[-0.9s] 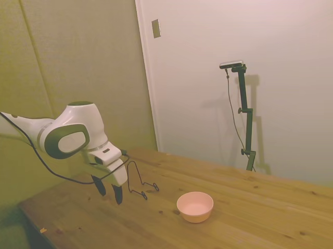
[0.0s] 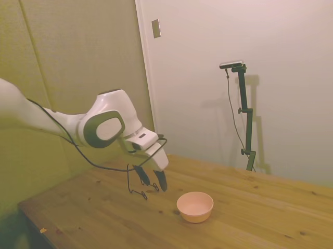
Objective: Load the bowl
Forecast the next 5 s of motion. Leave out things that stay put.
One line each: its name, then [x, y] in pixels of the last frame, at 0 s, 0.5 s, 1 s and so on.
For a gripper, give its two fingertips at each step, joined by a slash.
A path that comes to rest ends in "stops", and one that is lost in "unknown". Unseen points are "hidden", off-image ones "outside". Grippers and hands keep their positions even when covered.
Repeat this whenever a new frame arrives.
pink bowl: [195, 207] [195, 207] [195, 207] [195, 207] [196, 209] [192, 205] [163, 184] [145, 173] [141, 170] [140, 172] [142, 178]
robot gripper: [148, 185]/[164, 191] [170, 193]/[186, 200] [175, 203]/[191, 212] [179, 205]/[189, 212] [183, 209]/[186, 211] [179, 200]/[182, 202] [151, 178]/[153, 180] [133, 165]/[135, 167] [129, 161]/[131, 163] [129, 162]/[131, 164] [130, 168]/[132, 170]

